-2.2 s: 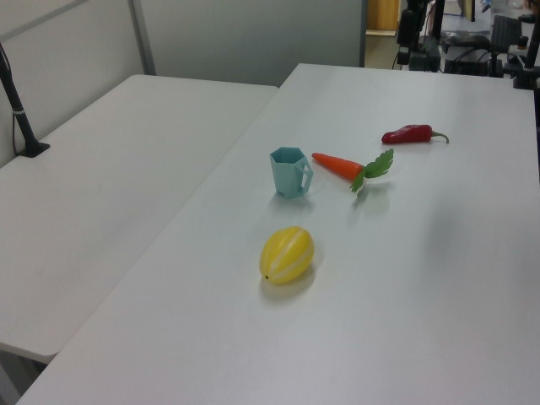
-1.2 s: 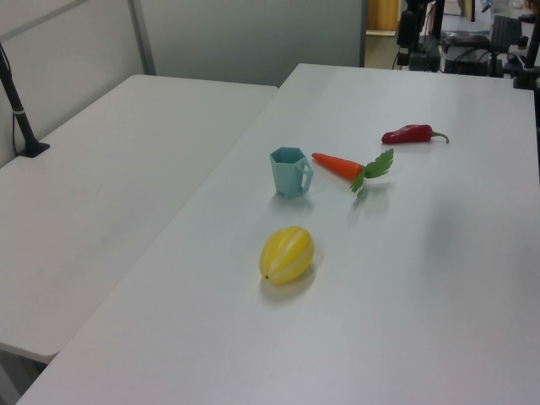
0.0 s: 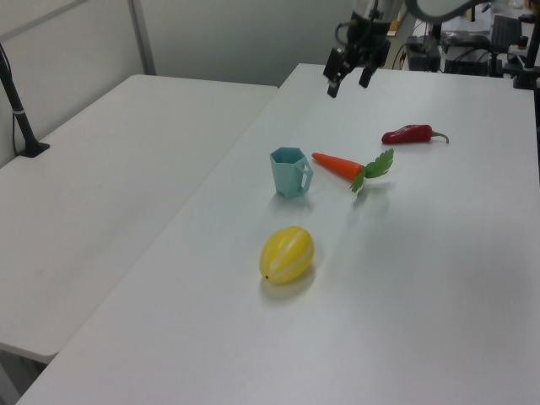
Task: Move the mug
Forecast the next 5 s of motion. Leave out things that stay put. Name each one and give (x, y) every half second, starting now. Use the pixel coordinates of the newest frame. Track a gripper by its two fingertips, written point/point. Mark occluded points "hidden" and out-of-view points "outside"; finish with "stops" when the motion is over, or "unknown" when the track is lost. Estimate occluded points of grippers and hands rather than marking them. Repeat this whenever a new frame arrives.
teal hexagonal mug: (290, 172) (290, 172) (290, 172) (290, 172) (290, 172) (289, 172) (288, 170) (286, 150) (289, 118) (313, 99) (365, 109)
gripper: (361, 87)/(332, 95) (335, 124)/(310, 131) (319, 154)/(300, 161) (315, 173)/(296, 181) (312, 183)/(297, 190) (307, 184)/(295, 190) (304, 187)/(298, 190) (303, 175)/(296, 178) (299, 132)/(292, 135) (329, 108)/(323, 110) (391, 112)/(389, 117)

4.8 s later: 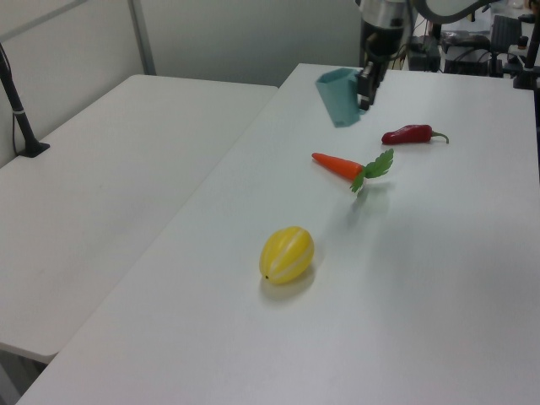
teal hexagonal mug: (342, 97) (387, 130) (414, 164) (408, 176) (408, 176) (411, 179) stops
gripper: (367, 104)/(363, 108) (423, 130)/(423, 135) (440, 164)/(440, 169) (432, 177)/(432, 183) (430, 179)/(430, 184) (437, 182)/(436, 195) (442, 161)/(437, 183) (440, 87)/(432, 105) (444, 53)/(431, 65) (420, 47)/(409, 59) (411, 43)/(401, 55)

